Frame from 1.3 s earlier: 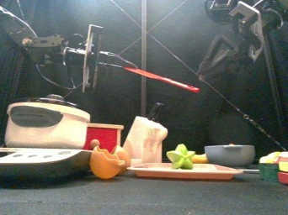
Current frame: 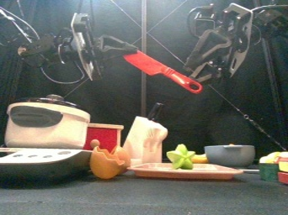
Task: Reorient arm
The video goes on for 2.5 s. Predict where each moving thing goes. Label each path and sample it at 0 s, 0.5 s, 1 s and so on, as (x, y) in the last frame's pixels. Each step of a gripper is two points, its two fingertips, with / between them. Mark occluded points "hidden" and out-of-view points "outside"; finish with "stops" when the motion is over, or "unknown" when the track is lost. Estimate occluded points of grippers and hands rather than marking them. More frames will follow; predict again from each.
red plastic knife: (161, 70) (164, 68) (169, 65) (171, 69) (170, 78) (170, 87)
robot's left gripper: (134, 52)/(134, 49) (136, 53)/(136, 50) (137, 57)/(136, 54) (142, 71)/(142, 69) (146, 86)/(146, 84) (146, 86)/(146, 85)
robot's right gripper: (189, 60)/(188, 82) (187, 75)/(186, 85) (193, 63)/(193, 67) (197, 65)/(197, 69) (195, 69)/(196, 73) (193, 71)/(193, 76)

